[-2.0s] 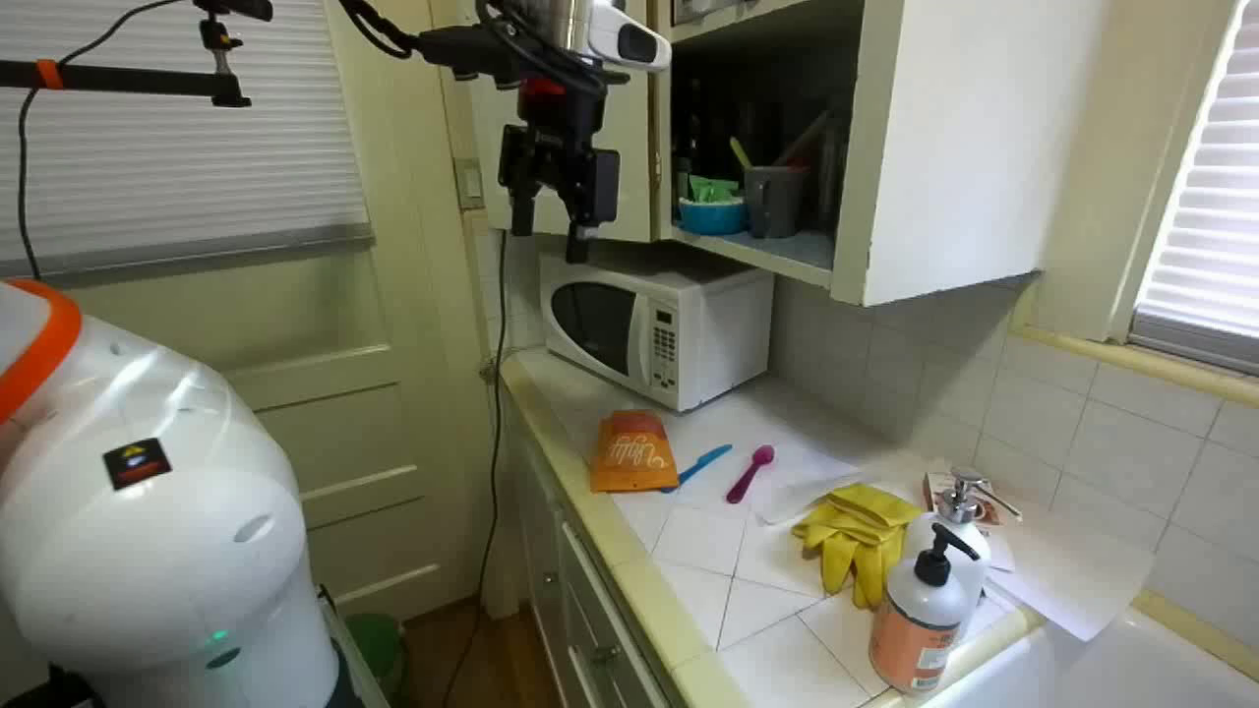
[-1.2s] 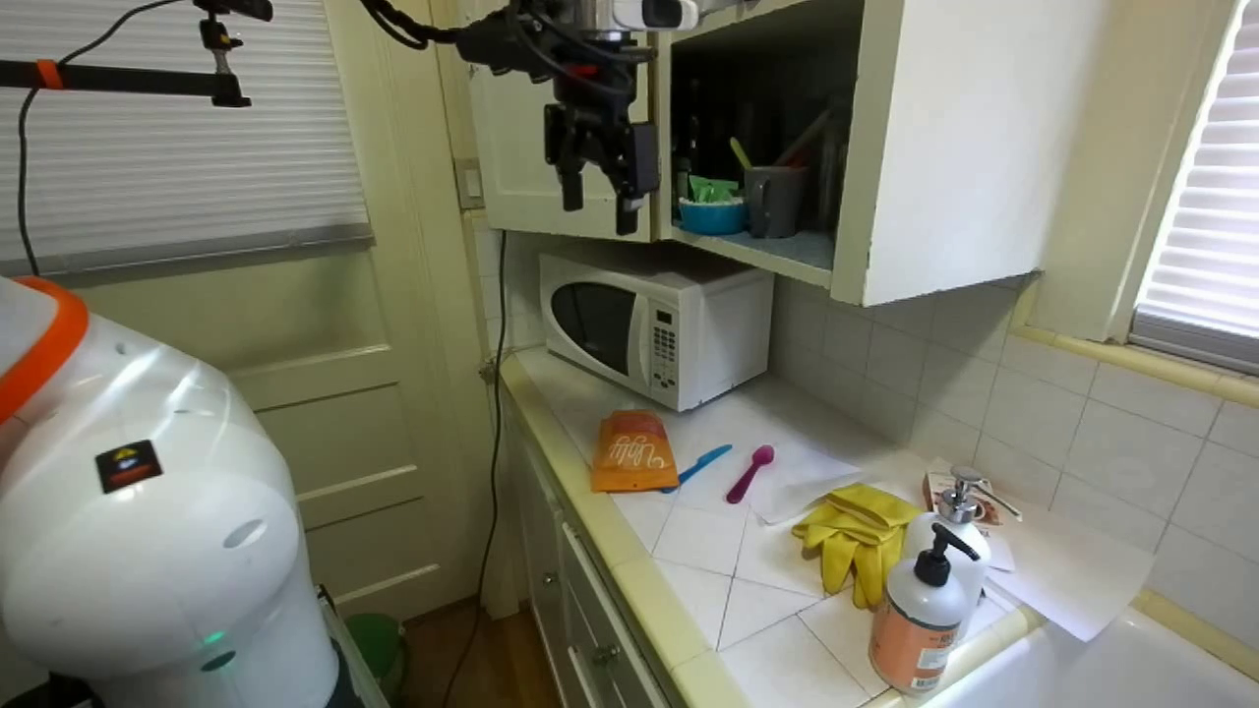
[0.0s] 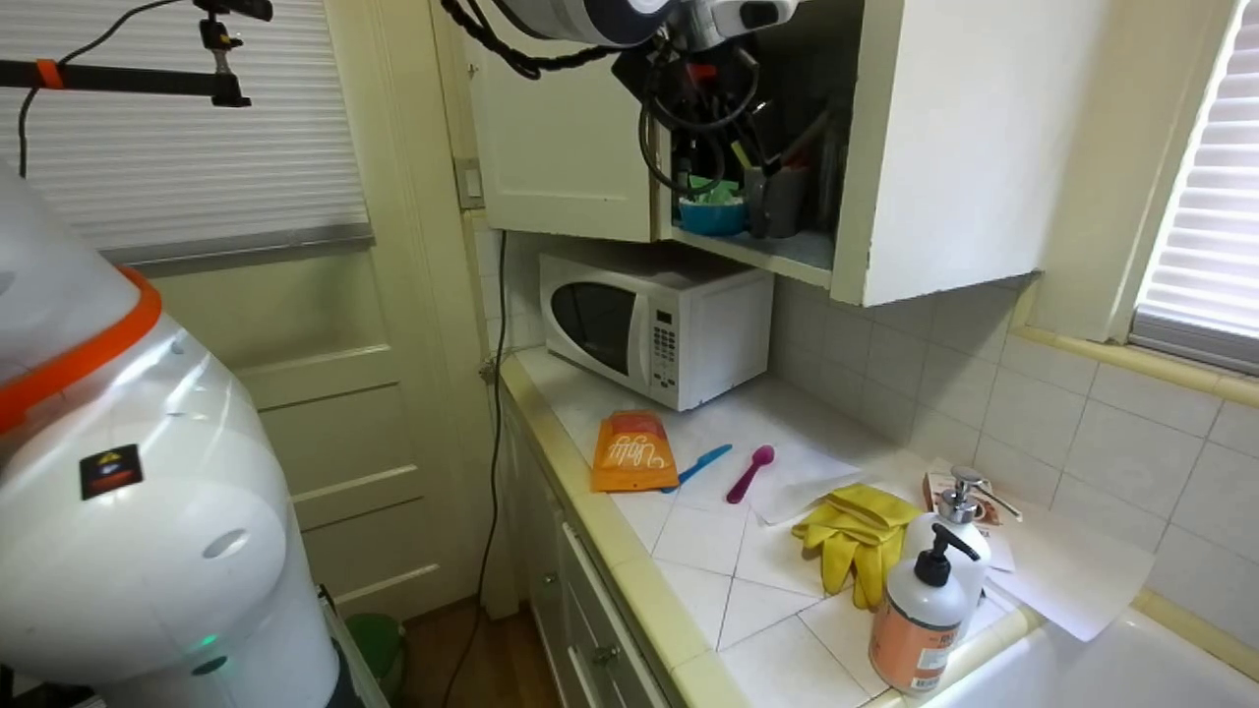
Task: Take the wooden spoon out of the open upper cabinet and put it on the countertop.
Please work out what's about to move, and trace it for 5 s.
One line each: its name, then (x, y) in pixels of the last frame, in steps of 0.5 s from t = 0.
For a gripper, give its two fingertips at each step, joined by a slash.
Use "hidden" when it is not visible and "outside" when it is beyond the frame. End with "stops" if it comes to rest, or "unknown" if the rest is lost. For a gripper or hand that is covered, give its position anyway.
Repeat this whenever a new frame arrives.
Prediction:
gripper: (773, 173)/(737, 142) (804, 140)/(765, 110) (821, 128)/(775, 104) (842, 124)/(792, 103) (830, 120)/(781, 103) (832, 127)/(794, 115) (838, 130)/(801, 118) (827, 122)/(802, 115) (820, 111)/(813, 110) (816, 111)/(816, 111) (828, 83)/(827, 83)

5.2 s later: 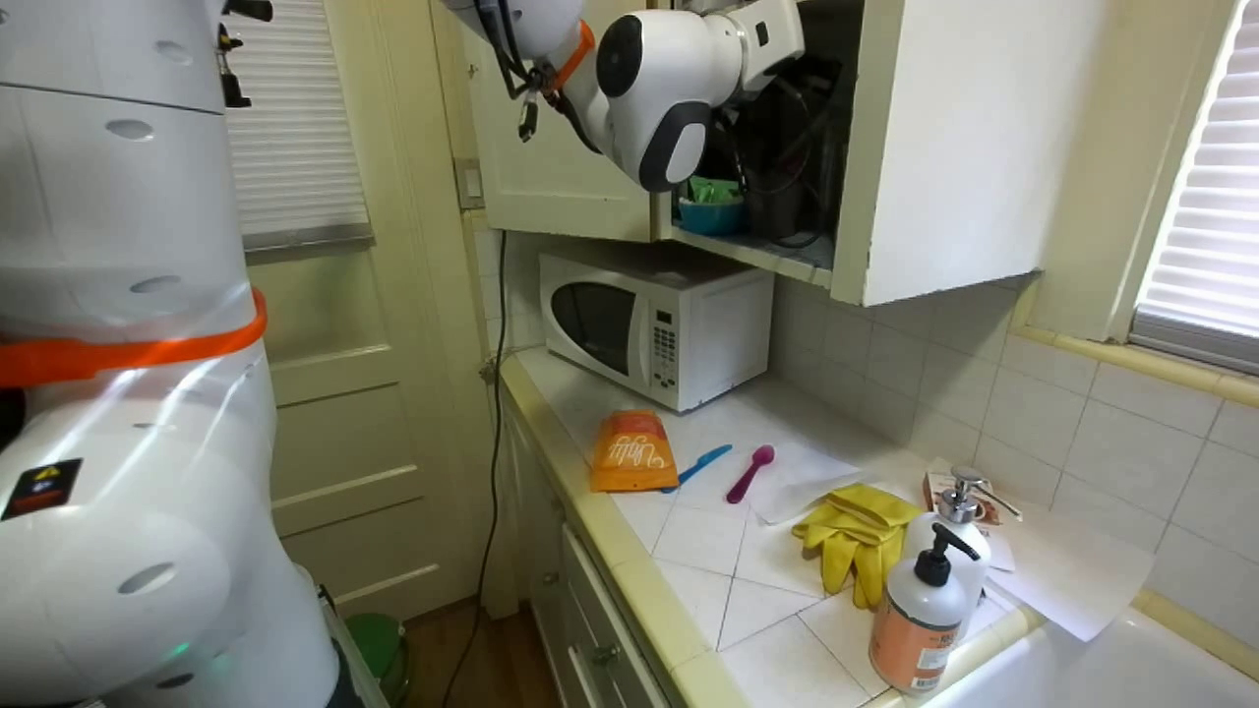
gripper: (834, 70)/(834, 70) (831, 80)/(822, 75) (817, 107)/(786, 84) (819, 134)/(780, 102) (820, 133)/(782, 100) (826, 132)/(790, 98) (825, 125)/(809, 109) (824, 120)/(815, 111) (827, 99)/(819, 90) (845, 94)/(839, 83) (861, 94)/(857, 80)

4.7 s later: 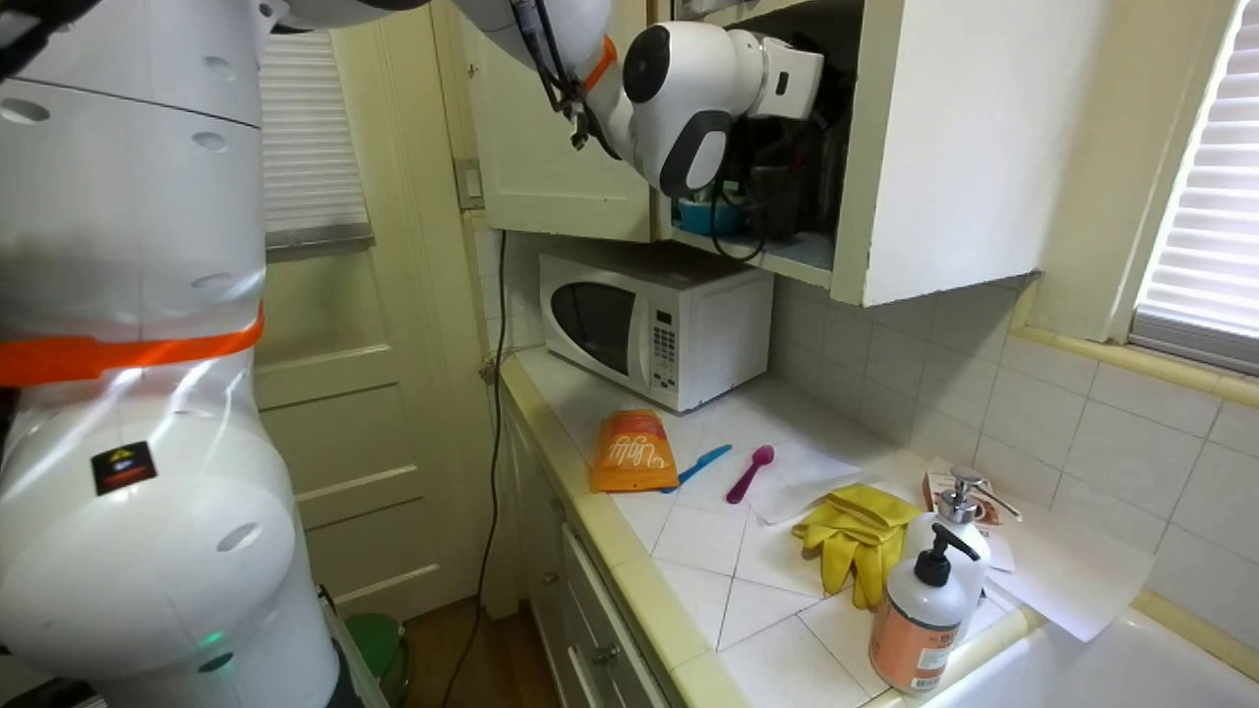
wooden spoon: (793, 149) (793, 149) hidden hidden (807, 130) (794, 121) (786, 110) (795, 93) (806, 76) (818, 58) (799, 110)
gripper: (850, 93)/(845, 81) (862, 98)/(859, 84) (860, 103)/(860, 88) (855, 104)/(855, 88) (857, 101)/(858, 85) (830, 99)/(831, 82) (817, 105)/(818, 88) (820, 105)/(820, 88) (812, 75)/(811, 57) (864, 47)/(864, 26) (839, 119)/(840, 100)

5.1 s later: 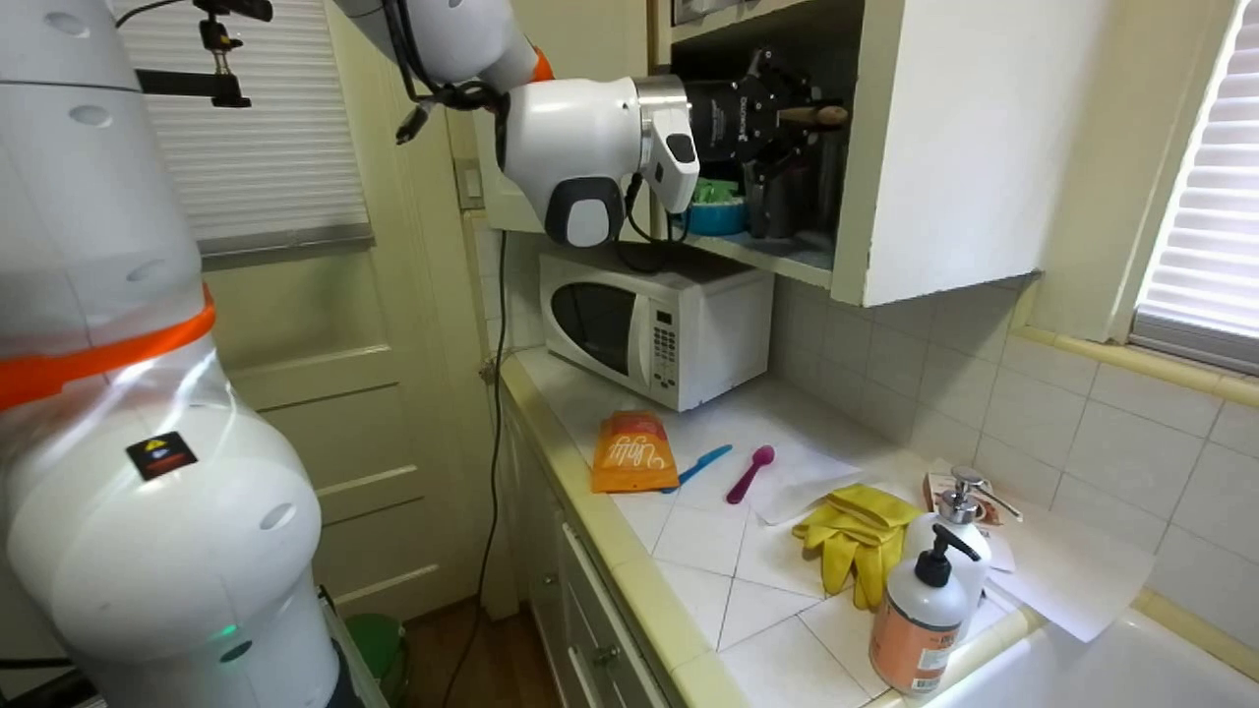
wooden spoon: (797, 118) (749, 114) (697, 159) (672, 219) (686, 288) (700, 350) (732, 373) (764, 396) (785, 420) (779, 444) (768, 478)
gripper: (835, 122)/(837, 103) (783, 117)/(784, 99) (731, 172)/(732, 153) (706, 234)/(708, 217) (722, 307)/(726, 290) (735, 377)/(741, 361) (751, 411)/(758, 395) (779, 421)/(786, 405) (828, 442)/(835, 426) (811, 472)/(818, 458) (793, 504)/(801, 489)

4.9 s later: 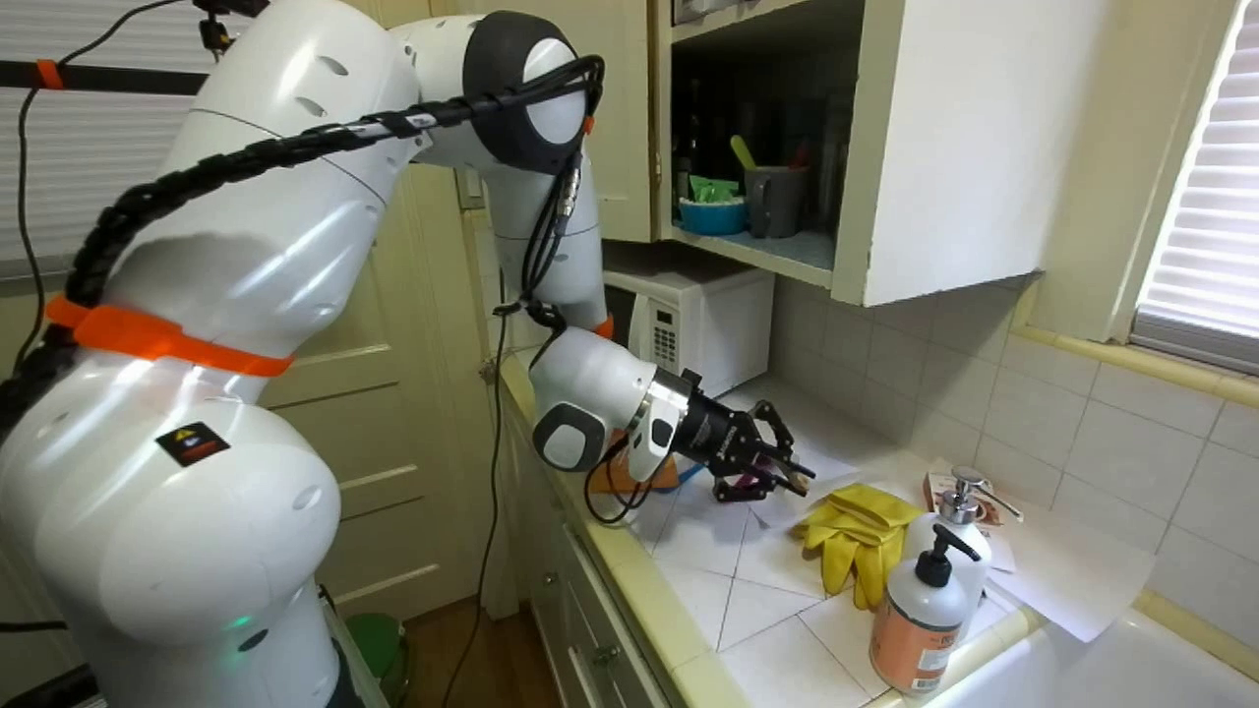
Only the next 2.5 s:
wooden spoon: (771, 466) (761, 511) (759, 531) (758, 542) (759, 551) (761, 560)
pink plastic spoon: (749, 482) (764, 512) (773, 527) stops
gripper: (803, 488)/(810, 474) (786, 548)/(795, 533) (779, 577)/(789, 562) (772, 606)/(784, 591) (750, 635)/(787, 587) (754, 566)/(795, 499)

